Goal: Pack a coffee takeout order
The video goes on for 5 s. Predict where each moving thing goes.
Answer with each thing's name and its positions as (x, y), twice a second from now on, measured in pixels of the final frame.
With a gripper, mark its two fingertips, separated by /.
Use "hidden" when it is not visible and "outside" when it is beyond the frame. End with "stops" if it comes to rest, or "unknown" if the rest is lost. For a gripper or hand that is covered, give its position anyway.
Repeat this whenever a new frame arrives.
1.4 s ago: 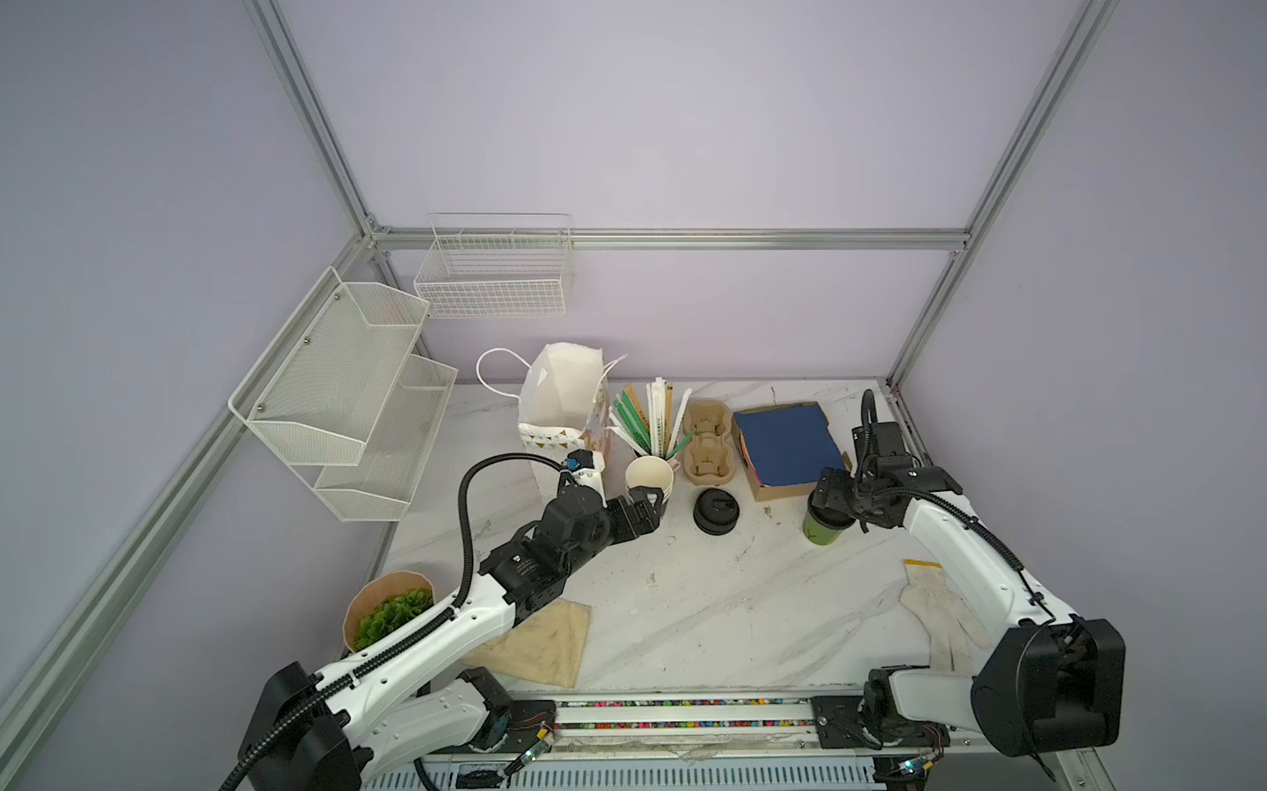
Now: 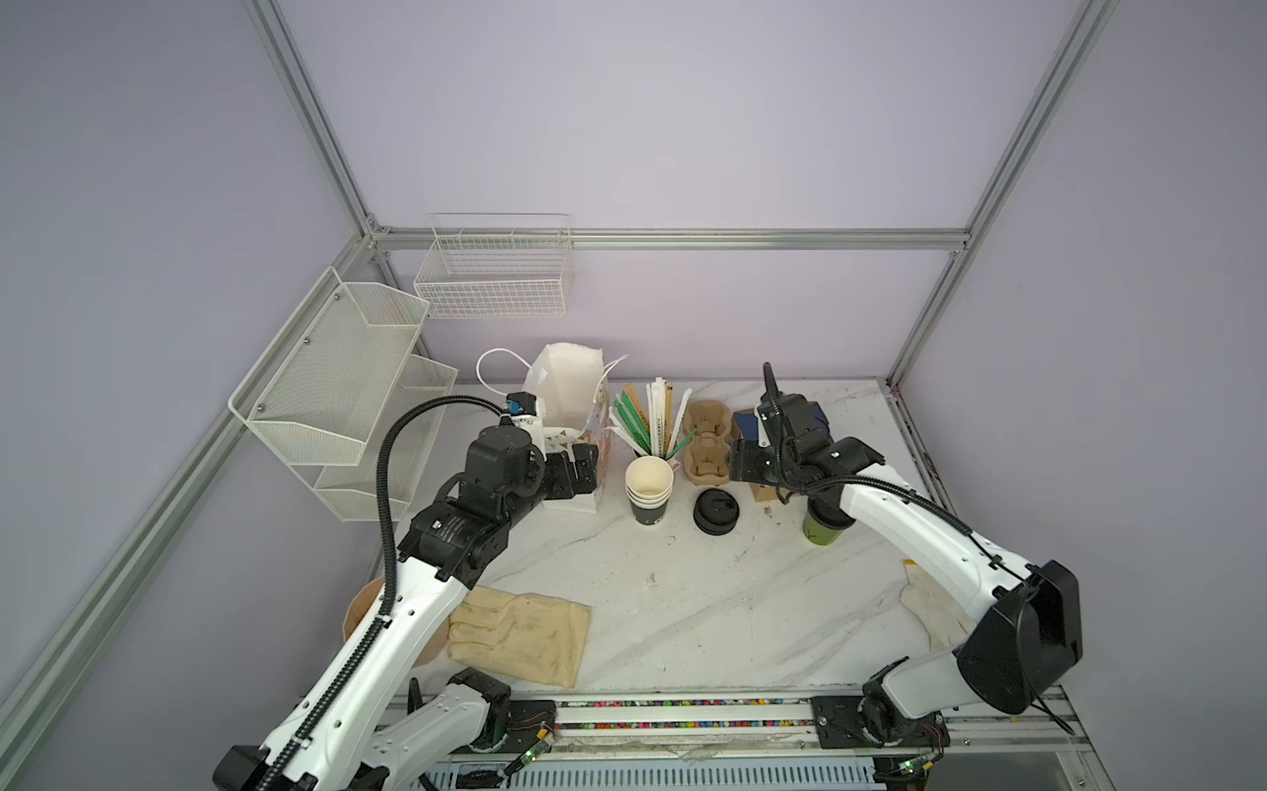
robot's left gripper: (542, 454)/(596, 450) (504, 463)/(564, 462) stops
robot's right gripper: (726, 459)/(759, 463) (711, 458)/(739, 460) (715, 453)/(736, 455) (720, 452)/(736, 453) (722, 450)/(733, 451) (724, 450)/(730, 451) (725, 447)/(727, 448) (724, 432)/(726, 432) (729, 430)/(731, 430) (736, 435)/(737, 436) (723, 430)/(725, 430)

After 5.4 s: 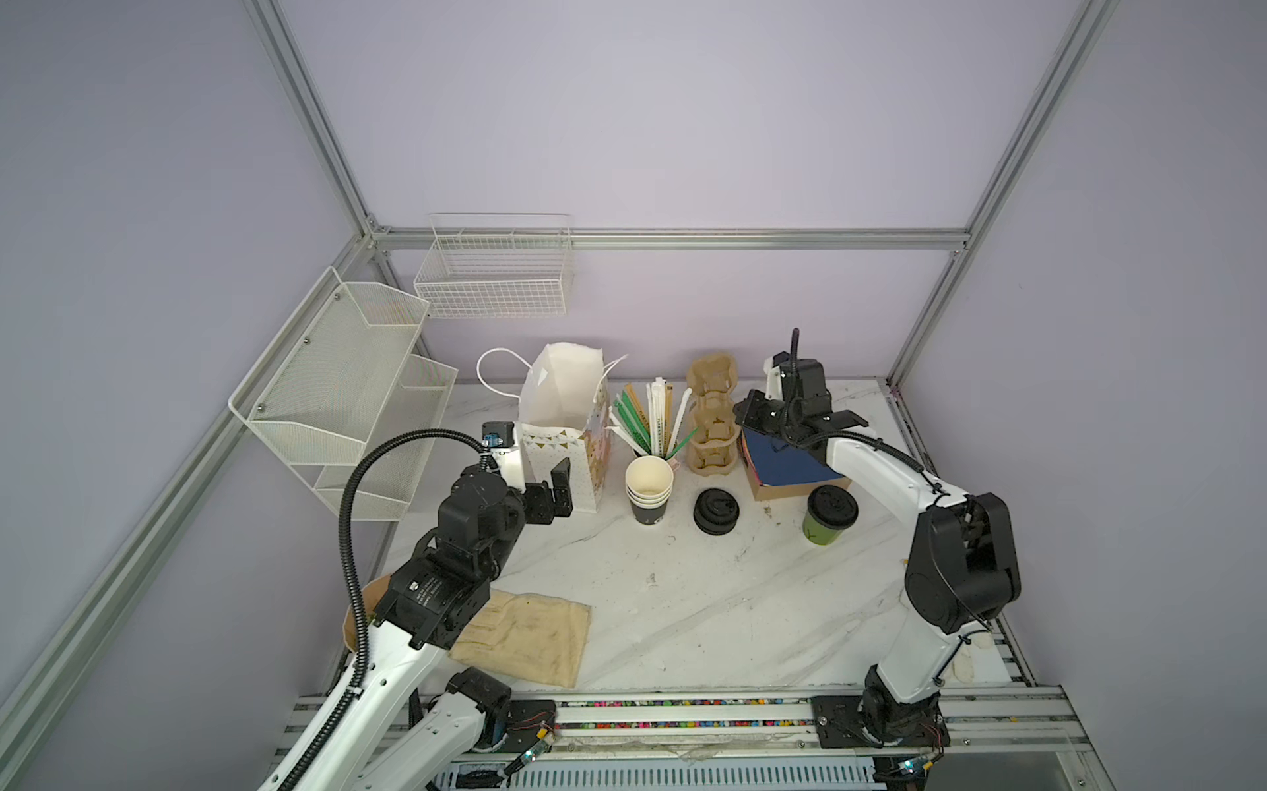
brown pulp cup carrier: (713, 399) (752, 429) (766, 506) (770, 527) (774, 548) (781, 548) stops
robot's left gripper: (507, 459)/(568, 462) (504, 459)/(565, 461) (505, 459)/(566, 461) (505, 459)/(567, 461) (506, 459)/(567, 462) (507, 459)/(568, 462) (516, 458)/(574, 457) (486, 402)/(543, 387) (495, 405)/(547, 390) (510, 400)/(546, 391) (520, 395)/(535, 392)
robot's right gripper: (734, 408)/(735, 409) (777, 440)/(778, 441) (791, 517)/(792, 518) (797, 543)/(799, 544) (800, 563)/(801, 564) (799, 538)/(818, 550) (779, 488)/(809, 506) (764, 484)/(796, 499) stops

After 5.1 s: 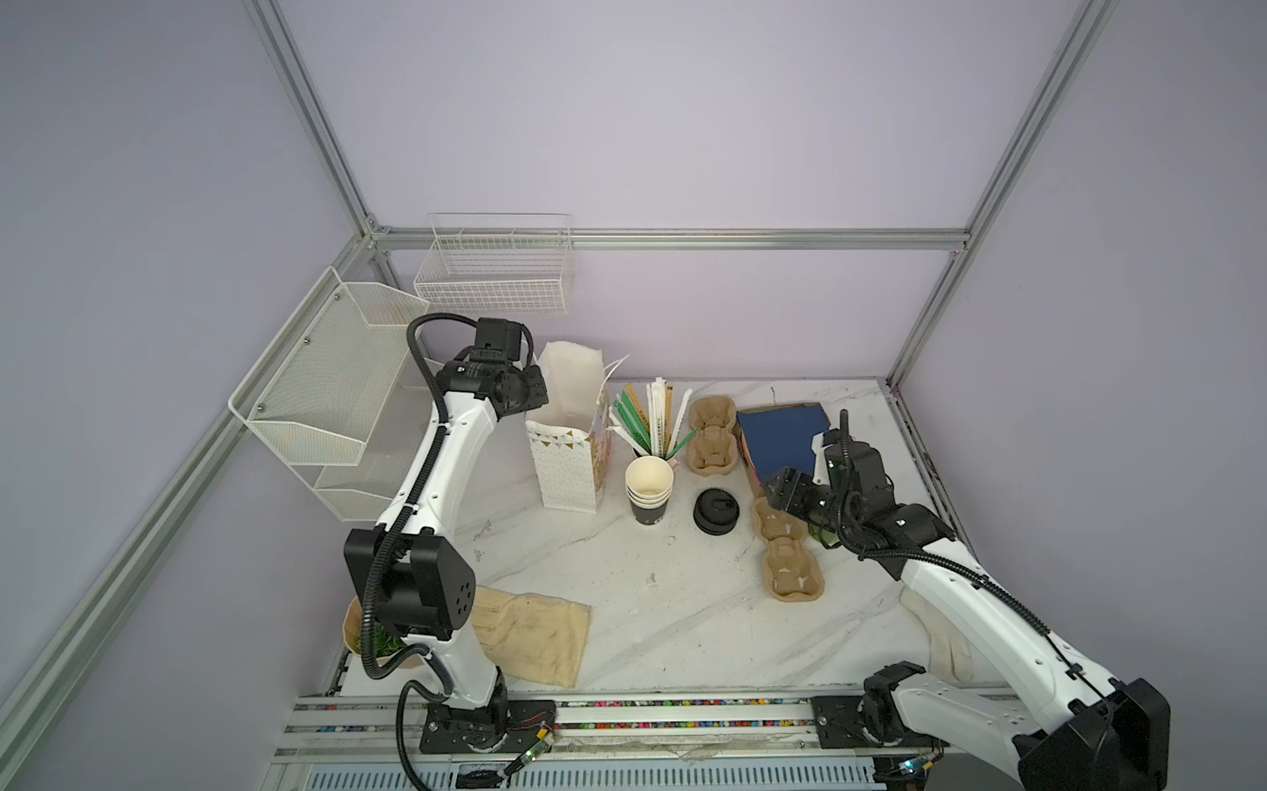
white paper gift bag: (568, 425) (572, 423) (558, 405) (572, 422) (631, 487) (674, 513) (701, 516) (716, 525) (723, 511) (732, 535) (737, 568)
robot's left gripper: (520, 395)/(534, 392) (526, 394)/(528, 393) (511, 373)/(513, 372) (518, 400)/(520, 399) (569, 483)/(571, 482) (630, 517)/(632, 516) (640, 518)/(642, 518) (659, 531)/(661, 531) (670, 505)/(672, 504) (685, 533)/(687, 533) (691, 554)/(692, 553)
robot's right gripper: (763, 482)/(793, 496) (761, 486)/(791, 499) (761, 486)/(791, 499) (760, 486)/(790, 499) (761, 487)/(793, 500) (762, 508)/(807, 524) (770, 511)/(815, 527) (771, 491)/(817, 508) (781, 461)/(828, 480) (794, 458)/(841, 478) (793, 483)/(841, 501)

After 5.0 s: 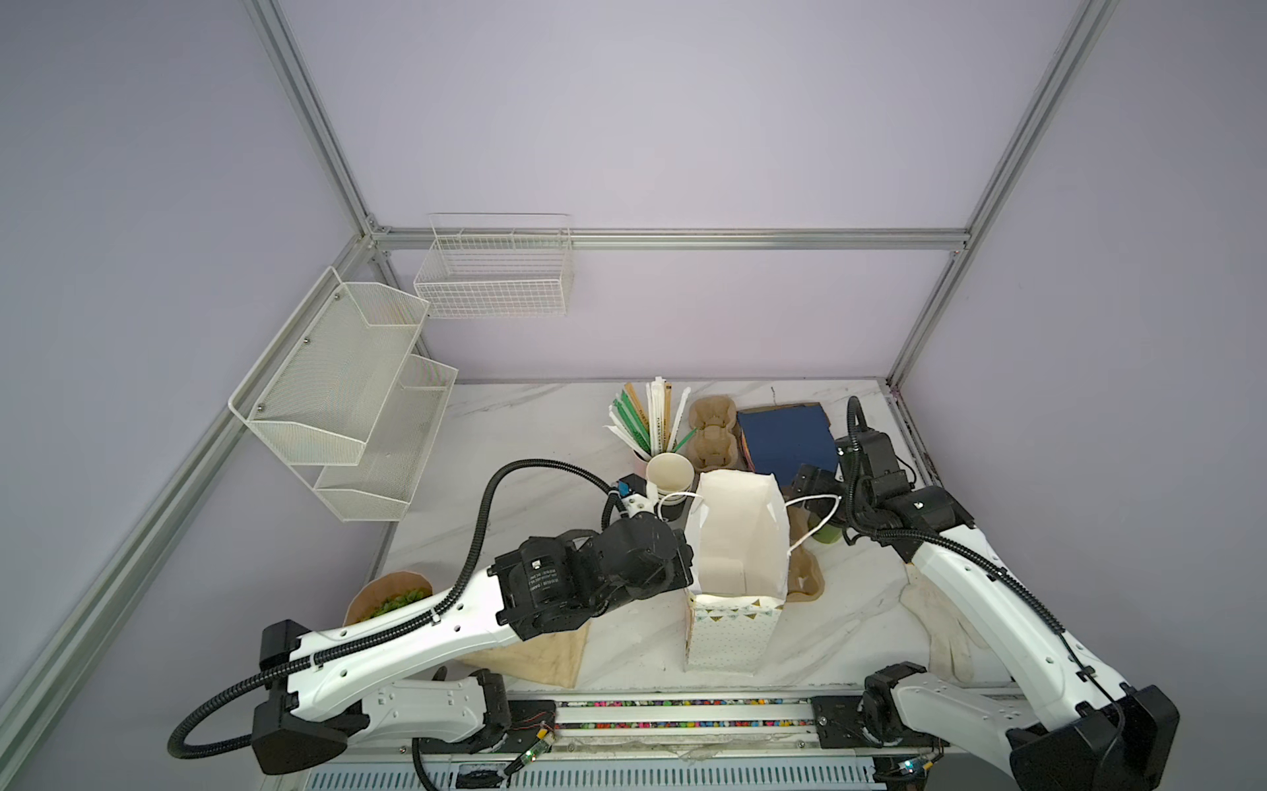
white paper gift bag: (737, 568) (731, 547) (728, 532) (726, 522) (729, 525) (734, 527) (739, 530) (725, 540) (705, 553) (696, 557) (695, 557)
robot's left gripper: (691, 554)/(692, 553) (685, 541)/(686, 540) (680, 530)/(682, 529) (667, 522)/(680, 518) (671, 508)/(693, 504) (663, 505)/(701, 500) (668, 485)/(685, 483) (669, 477)/(671, 477) (668, 484)/(670, 484) (673, 486)/(675, 485) (664, 491)/(665, 490)
robot's right gripper: (793, 483)/(841, 501) (807, 485)/(855, 505) (800, 493)/(845, 513) (788, 514)/(831, 532) (773, 527)/(817, 539) (774, 539)/(818, 550) (777, 537)/(822, 550) (777, 541)/(822, 553) (775, 523)/(821, 533) stops

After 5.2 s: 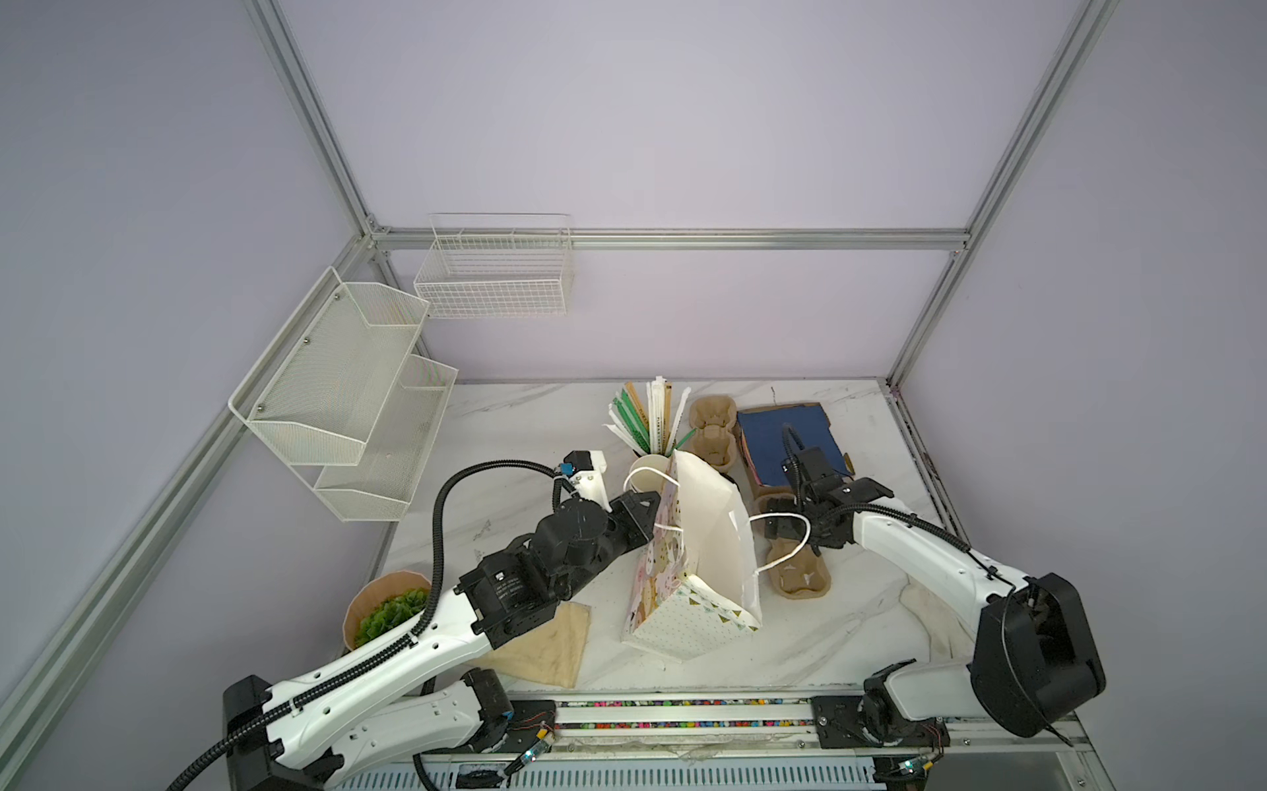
white paper gift bag: (695, 558) (691, 558) (691, 558) (691, 558) (691, 558) (688, 558) (678, 558) (670, 558) (669, 558) (678, 558) (681, 558)
robot's left gripper: (657, 496)/(659, 496) (648, 499)/(650, 498) (648, 500)/(649, 499) (648, 500)/(649, 500) (650, 503)/(651, 502) (639, 501)/(640, 500) (630, 517)/(631, 517) (632, 524)/(633, 523) stops

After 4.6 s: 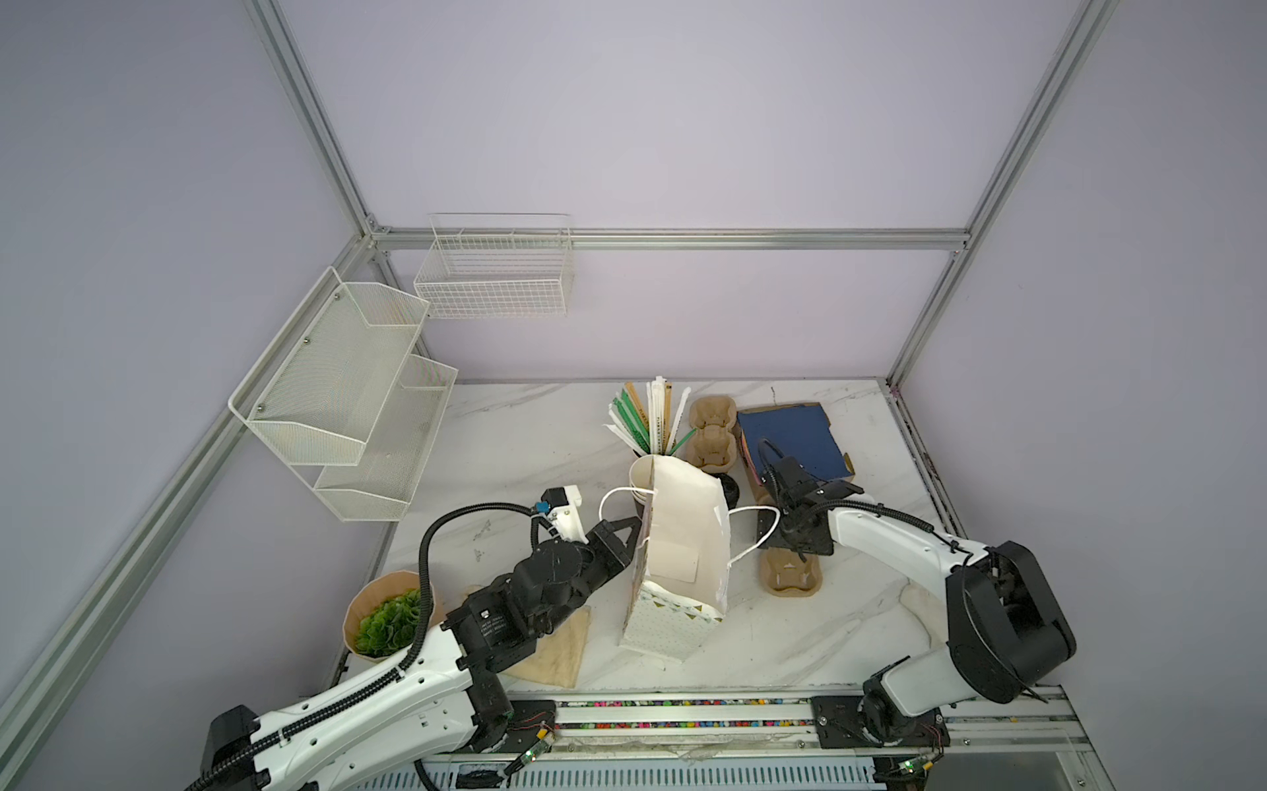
robot's left gripper: (639, 522)/(640, 521) (638, 525)/(639, 524) (636, 525)/(637, 524) (628, 528)/(639, 520) (609, 535)/(630, 520) (595, 540)/(630, 526) (568, 549)/(607, 541) (557, 596)/(598, 585) (585, 612)/(624, 597) (602, 611)/(637, 595) (592, 607)/(630, 594)

